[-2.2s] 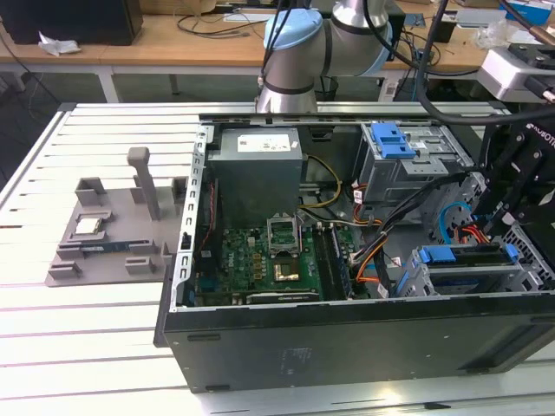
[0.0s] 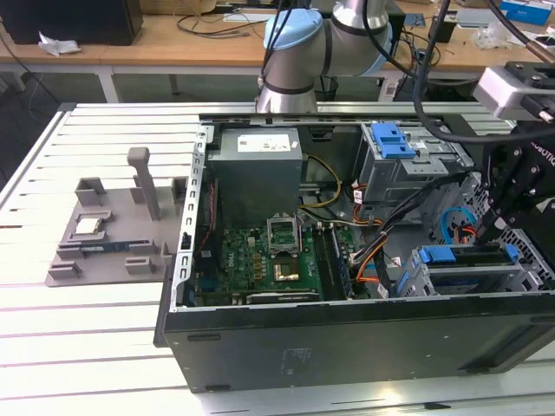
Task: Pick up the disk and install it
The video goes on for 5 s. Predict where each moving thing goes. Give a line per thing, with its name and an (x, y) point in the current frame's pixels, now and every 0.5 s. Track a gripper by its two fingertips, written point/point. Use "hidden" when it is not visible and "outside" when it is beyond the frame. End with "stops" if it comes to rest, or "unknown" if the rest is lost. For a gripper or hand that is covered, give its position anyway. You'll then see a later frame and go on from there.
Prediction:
black robot gripper: (473, 240)/(478, 246) (469, 242)/(474, 248) (468, 244)/(473, 250) (468, 246)/(473, 252) (467, 246)/(472, 252) (465, 246)/(471, 252) stops

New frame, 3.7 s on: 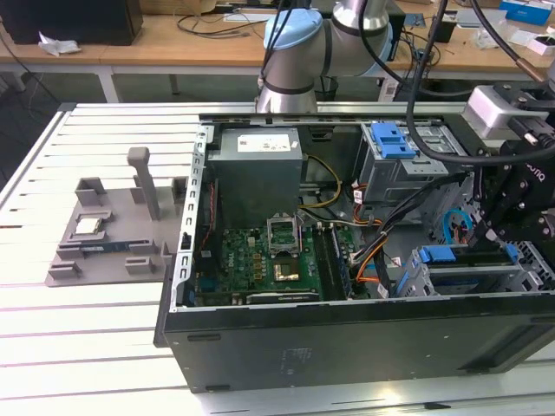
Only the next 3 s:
black robot gripper: (467, 248)/(472, 254) (464, 247)/(469, 253) (462, 246)/(467, 252) (462, 247)/(467, 253) (468, 238)/(474, 244) (477, 226)/(483, 232) (487, 211)/(494, 218)

